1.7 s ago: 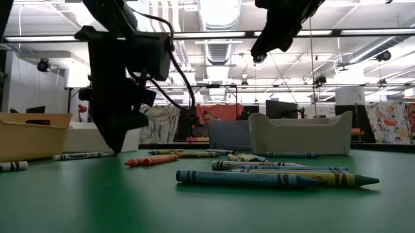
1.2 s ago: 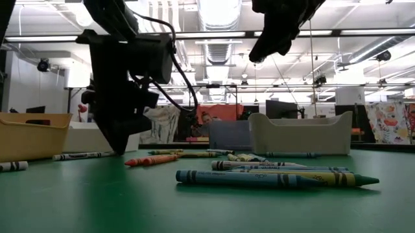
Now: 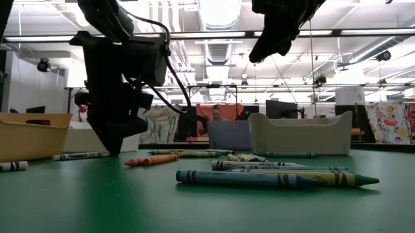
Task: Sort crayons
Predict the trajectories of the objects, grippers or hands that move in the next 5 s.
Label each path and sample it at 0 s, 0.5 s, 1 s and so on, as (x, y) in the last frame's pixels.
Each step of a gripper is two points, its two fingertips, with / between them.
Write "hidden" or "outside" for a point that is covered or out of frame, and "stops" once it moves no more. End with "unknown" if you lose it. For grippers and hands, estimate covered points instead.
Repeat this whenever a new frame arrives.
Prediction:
gray crayon: (91, 154) (92, 153) (128, 111) (171, 42) (198, 12) (222, 6) (225, 5) (229, 32) (235, 72) hidden hidden
robot's left gripper: (110, 152)/(113, 155) (113, 154)/(114, 154) (145, 113)/(145, 113) (189, 15)/(189, 15) outside outside outside outside outside (174, 9)/(177, 0) (163, 35)/(167, 27)
robot's right gripper: (251, 59)/(251, 61) (251, 59)/(251, 61) (250, 58)/(251, 60) (227, 43)/(227, 45) (223, 8)/(222, 20) (221, 2)/(220, 14) (220, 3)/(220, 7) (223, 39)/(223, 39) (239, 103)/(240, 103) (245, 124)/(245, 124) (242, 104)/(244, 104)

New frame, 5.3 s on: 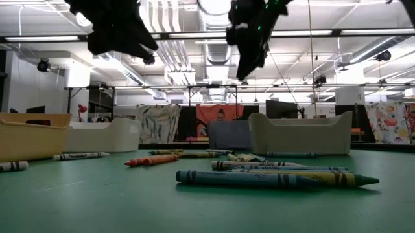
orange crayon: (174, 152) (174, 152) (174, 152) (174, 152) (174, 152) (174, 152) (174, 152) (174, 152) (188, 151) (165, 79) (39, 70)
robot's left gripper: (149, 57)/(155, 50) (148, 90)/(155, 84) (149, 96)/(155, 92) (171, 112)/(172, 113) (188, 136)/(188, 140) (188, 142)/(188, 146) (188, 145)/(188, 149) (189, 153)/(190, 157) (187, 147)/(187, 147) (160, 77)/(160, 77) (38, 71)/(38, 71)
robot's right gripper: (239, 77)/(240, 80) (243, 46)/(242, 51) (244, 41)/(243, 48) (239, 40)/(238, 47) (236, 41)/(235, 48) stops

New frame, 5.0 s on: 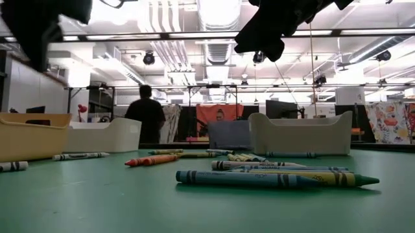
orange crayon: (39, 70) (4, 115) hidden hidden hidden hidden hidden hidden hidden hidden hidden
robot's left gripper: (38, 71)/(38, 71) outside outside outside outside (41, 91)/(40, 91) (119, 52)/(118, 51) (137, 55)/(137, 55) (158, 55)/(158, 55) (156, 37)/(156, 37) (140, 12)/(140, 12)
robot's right gripper: (236, 42)/(236, 50) (237, 43)/(236, 50) (237, 43)/(236, 50) (237, 43)/(236, 50) (237, 43)/(236, 50) (234, 41)/(234, 48) (234, 42)/(234, 49) (235, 44)/(235, 51) (214, 49)/(215, 55) (187, 78)/(189, 81) (183, 99)/(184, 100)

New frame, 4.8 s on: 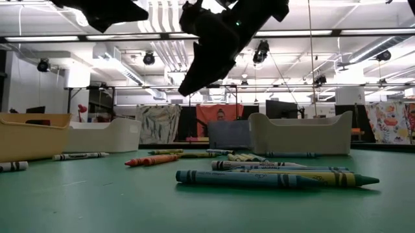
green crayon: (196, 155) (196, 155) (196, 155) (196, 155) (196, 155) (197, 155) (196, 107) (244, 78) (280, 109) hidden hidden
robot's left gripper: (146, 16)/(146, 16) (138, 12)/(138, 12) stops
robot's right gripper: (182, 93)/(184, 94) (184, 110)/(186, 111) (179, 129)/(180, 127) (185, 157)/(187, 153) (184, 158)/(185, 156) (184, 157)/(184, 157) (181, 108)/(181, 108) (229, 74)/(229, 75) (273, 104)/(273, 104) (279, 128)/(279, 128) (267, 123)/(267, 122)

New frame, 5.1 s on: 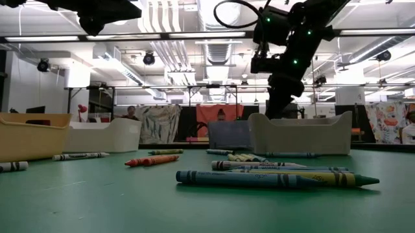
robot's left gripper: (141, 14)/(141, 14) (145, 23)/(145, 23) (152, 28)/(152, 28) (153, 27)/(153, 27) (153, 28)/(153, 28) (156, 30)/(156, 30) (161, 39)/(161, 39) (163, 54)/(163, 54) (166, 65)/(166, 65) (171, 67)/(171, 67) (148, 96)/(148, 96)
robot's right gripper: (266, 121)/(266, 120) (240, 98)/(241, 99) (224, 83)/(226, 84) (223, 80)/(224, 81) (224, 81)/(225, 82) (226, 84)/(227, 85) (230, 91)/(231, 92) stops

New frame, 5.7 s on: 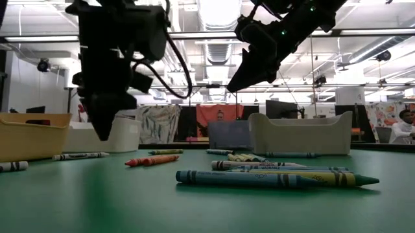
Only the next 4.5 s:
white crayon: (81, 156) (81, 156) (80, 156) (93, 146) (132, 103) (177, 30) (181, 23) (184, 20) (192, 34) (205, 59)
robot's left gripper: (102, 137)/(103, 138) (100, 142)/(102, 147) (101, 152)/(103, 156) (107, 153)/(107, 153) (160, 86)/(160, 86) (182, 9)/(182, 9) (181, 5)/(181, 5) (185, 2)/(185, 2) outside outside
robot's right gripper: (229, 89)/(230, 90) (229, 89)/(230, 90) (229, 90)/(230, 91) (229, 90)/(230, 91) (229, 90)/(230, 91) (206, 52)/(207, 54) (192, 30)/(194, 38) (173, 18)/(176, 27) (176, 32)/(176, 33) (217, 79)/(217, 79)

